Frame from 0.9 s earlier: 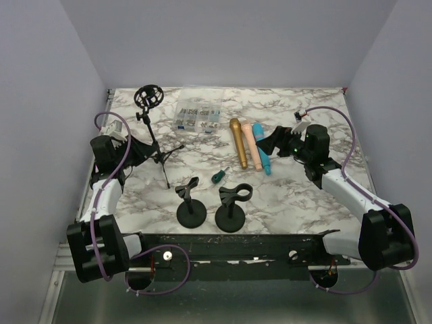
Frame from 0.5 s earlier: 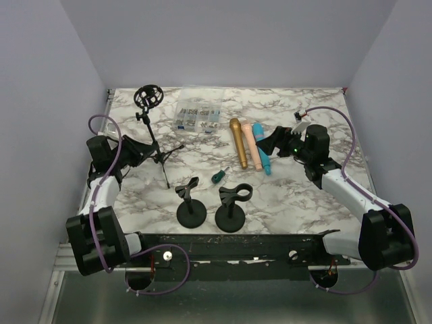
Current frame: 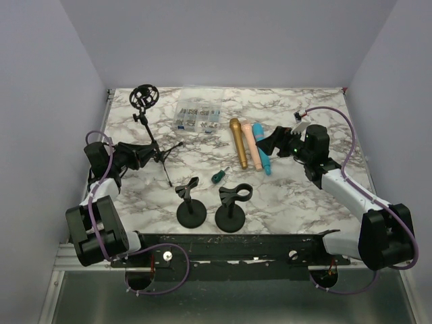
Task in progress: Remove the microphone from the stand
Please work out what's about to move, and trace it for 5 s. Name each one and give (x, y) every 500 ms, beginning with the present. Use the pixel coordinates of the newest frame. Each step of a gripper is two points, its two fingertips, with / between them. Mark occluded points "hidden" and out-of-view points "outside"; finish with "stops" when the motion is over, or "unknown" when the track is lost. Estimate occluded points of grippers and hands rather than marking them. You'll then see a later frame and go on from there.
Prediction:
black tripod microphone stand with shock mount: (153, 135) (153, 135) (153, 135) (153, 135) (152, 133) (150, 132) (149, 133) (152, 139) (154, 144) stops
robot's left gripper: (154, 148)/(153, 145) (154, 157)/(153, 145) (143, 156)/(150, 145) (147, 148)/(159, 144) (150, 147)/(157, 144) (153, 144)/(156, 143) (156, 147)/(157, 145) (159, 157)/(159, 146) (150, 155)/(156, 147) (148, 148)/(161, 144) (150, 148)/(159, 146)

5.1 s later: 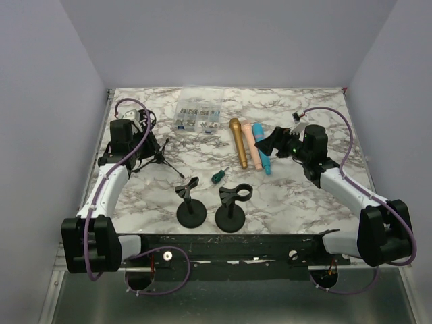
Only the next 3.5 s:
black tripod microphone stand with shock mount: (154, 144) (144, 157) (140, 168) (137, 178) (139, 182) stops
robot's left gripper: (151, 148)/(158, 146) (145, 157)/(149, 156) (136, 178)/(140, 176) (139, 182)/(142, 180) (132, 185)/(150, 176) (130, 163)/(152, 160) (128, 129)/(153, 133) (132, 136)/(158, 145)
robot's right gripper: (256, 143)/(271, 143) (256, 143)/(271, 143) (256, 144)/(271, 143) (256, 144)/(271, 144) (256, 144)/(271, 144) (261, 145)/(277, 145) (288, 138)/(310, 140) (340, 143)/(367, 148)

